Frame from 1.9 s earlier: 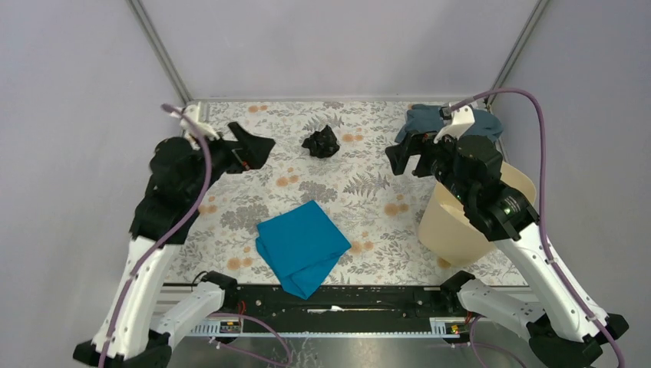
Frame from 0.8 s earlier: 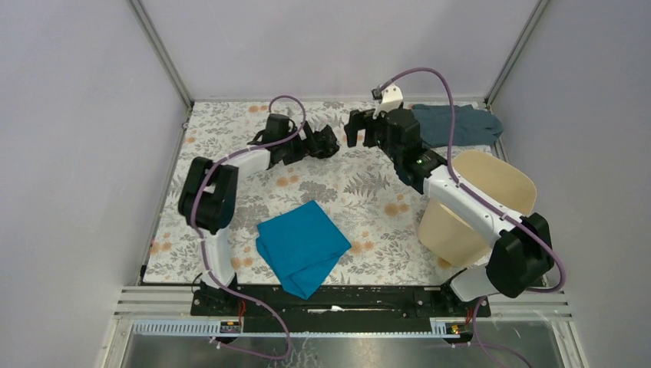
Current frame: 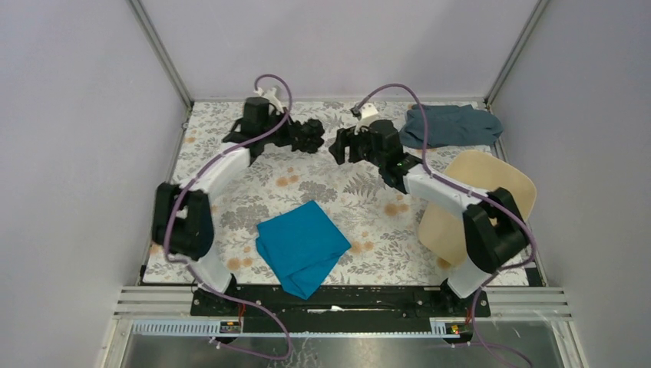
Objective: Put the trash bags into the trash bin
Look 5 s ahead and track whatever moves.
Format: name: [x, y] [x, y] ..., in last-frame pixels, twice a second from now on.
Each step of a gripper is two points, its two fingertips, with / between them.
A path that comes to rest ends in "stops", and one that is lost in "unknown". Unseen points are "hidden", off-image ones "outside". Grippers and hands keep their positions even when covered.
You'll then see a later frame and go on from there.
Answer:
black trash bag: [307, 135] [309, 145] [313, 136] [317, 141] [315, 149] [312, 155] [310, 152] [309, 156] [307, 157] [306, 158] [286, 169]
robot's left gripper: [305, 136]/[305, 136] [306, 148]/[306, 148] [310, 147]/[310, 147] [314, 151]/[314, 151] [289, 151]/[289, 151] [271, 163]/[294, 161] [278, 174]/[301, 170] [256, 157]/[268, 152] [265, 157]/[279, 152] [267, 162]/[267, 162] [255, 151]/[255, 151]
robot's right gripper: [330, 149]/[347, 142] [309, 168]/[323, 159] [310, 156]/[328, 145] [320, 152]/[331, 145] [326, 156]/[326, 156] [328, 154]/[328, 154] [329, 152]/[329, 152] [330, 154]/[330, 154] [329, 154]/[329, 154] [332, 153]/[332, 153] [338, 150]/[353, 145]

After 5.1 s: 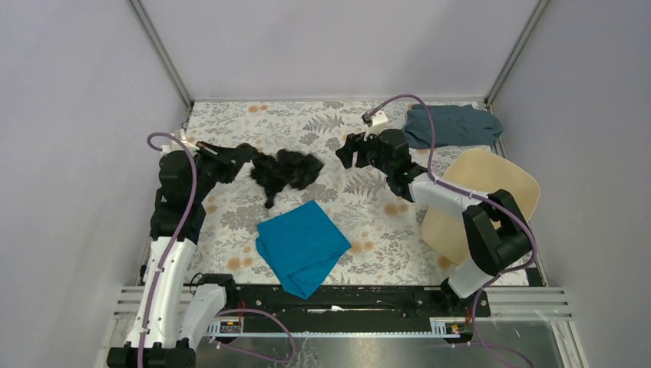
black trash bag: [283, 171] [285, 169] [299, 180] [299, 180] [299, 180] [299, 180] [292, 173] [318, 157] stops
robot's left gripper: [250, 148]/[250, 148] [288, 120]/[288, 120] [336, 173]/[343, 172] [298, 170]/[322, 170] [276, 193]/[304, 190] [269, 192]/[297, 186] [266, 178]/[274, 175] [276, 175]/[285, 173] [291, 178]/[312, 172] [292, 173]/[312, 165] [295, 165]/[309, 159]
robot's right gripper: [337, 151]/[354, 145] [340, 151]/[362, 143] [358, 173]/[380, 166] [346, 182]/[367, 179] [329, 166]/[348, 161] [325, 172]/[338, 167] [344, 175]/[344, 175] [363, 163]/[363, 163] stops

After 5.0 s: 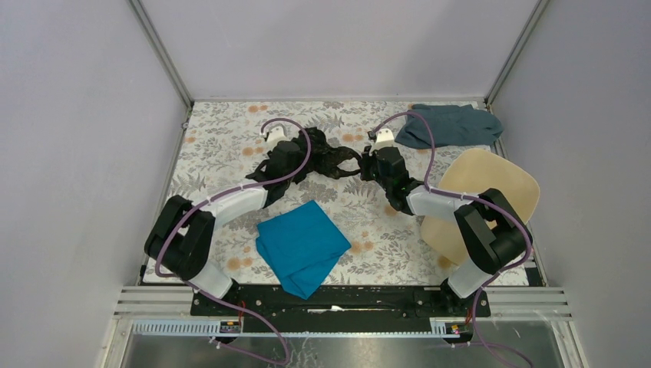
black trash bag: [319, 156] [319, 155] [311, 135] [321, 61] [305, 96] [316, 99] [292, 89] [322, 151] [277, 53] [317, 123] [304, 90]
robot's left gripper: [295, 165]/[309, 159] [303, 165]/[306, 163] [291, 128]/[291, 128] [281, 100]/[281, 100] [282, 56]/[282, 56] [286, 167]/[286, 167] [262, 55]/[262, 55] [282, 206]/[282, 206] [233, 67]/[233, 67] [284, 179]/[284, 179] [270, 119]/[270, 119]
robot's right gripper: [360, 161]/[360, 161] [360, 162]/[360, 162] [358, 134]/[358, 134] [369, 116]/[369, 116] [357, 82]/[357, 82] [355, 161]/[355, 161] [381, 66]/[381, 66] [360, 195]/[360, 195] [401, 71]/[401, 71] [358, 175]/[358, 175] [385, 121]/[385, 121]

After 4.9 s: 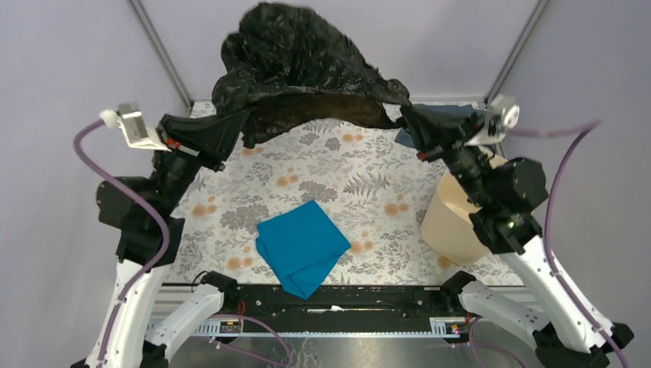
black trash bag: [297, 73] [334, 161] [307, 100] [330, 148] [324, 168] [318, 177] [316, 181] [311, 183] [308, 187] stops
beige trash bin: [479, 206] [479, 206] [479, 206] [479, 206] [479, 206] [479, 206] [479, 206] [468, 201] [431, 174] [404, 164] [399, 163]
robot's left gripper: [255, 106]/[255, 106] [295, 157]/[295, 157] [287, 159]/[287, 159] [301, 162]/[301, 162] [295, 165]/[295, 165] [280, 164]/[280, 164] [283, 167]/[283, 167] [275, 159]/[275, 159] [279, 157]/[279, 157] stops
robot's right gripper: [396, 105]/[396, 105] [361, 166]/[361, 166] [368, 153]/[368, 153] [358, 155]/[358, 155] [356, 165]/[360, 164] [399, 146]/[431, 149] [434, 153]/[462, 167] [435, 167]/[436, 167] [387, 163]/[387, 163] [364, 155]/[364, 155] [345, 158]/[373, 150]

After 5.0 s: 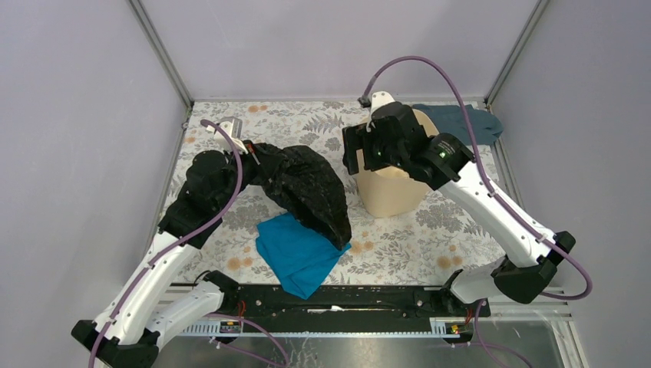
black trash bag: [307, 188] [303, 180] [298, 173] [283, 181] [278, 188] [279, 186] [278, 187] [285, 170] [352, 97] [408, 108] [383, 120]
robot's left gripper: [280, 156]/[280, 156] [280, 156]/[280, 156] [276, 151]/[276, 151] [272, 152]/[272, 152] [297, 155]/[297, 155] [294, 156]/[294, 156] [296, 158]/[296, 158] [263, 154]/[288, 154] [210, 146]/[241, 148] [266, 142]/[289, 143] [315, 129]/[330, 136]
robot's right gripper: [344, 162]/[372, 153] [305, 239]/[328, 215] [321, 202]/[321, 202] [290, 157]/[290, 157] [293, 186]/[298, 184] [288, 181]/[299, 177] [277, 178]/[290, 176] [298, 155]/[298, 155] [349, 56]/[349, 56] [408, 81]/[408, 81] [342, 96]/[342, 96]

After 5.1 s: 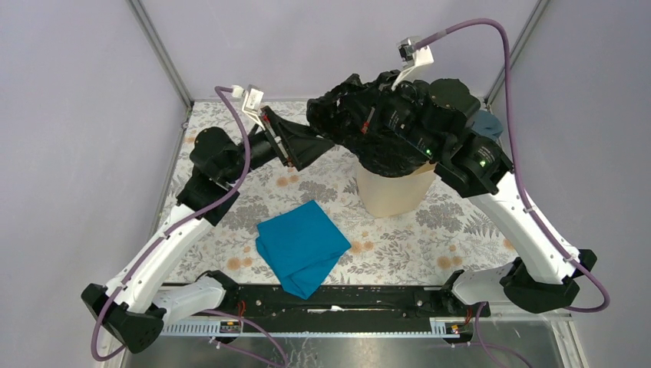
black trash bag: [377, 122] [382, 118] [389, 117] [390, 118] [390, 120] [391, 121] [393, 124] [393, 128] [394, 131] [397, 138] [399, 138]
robot's left gripper: [320, 130]/[334, 140] [347, 120]/[358, 147] [373, 119]/[377, 142] [381, 128]/[381, 131] [374, 123]/[374, 123] [369, 131]/[369, 131] [375, 132]/[375, 132] [391, 121]/[391, 121] [390, 125]/[390, 125] [399, 128]/[399, 128] [402, 136]/[402, 136]
robot's right gripper: [342, 97]/[342, 97] [347, 93]/[347, 93] [344, 93]/[344, 93] [344, 93]/[347, 94] [367, 114]/[398, 110] [398, 73]/[434, 75] [392, 120]/[405, 124] [387, 140]/[397, 144] [423, 123]/[452, 127] [395, 156]/[404, 158] [418, 127]/[443, 132]

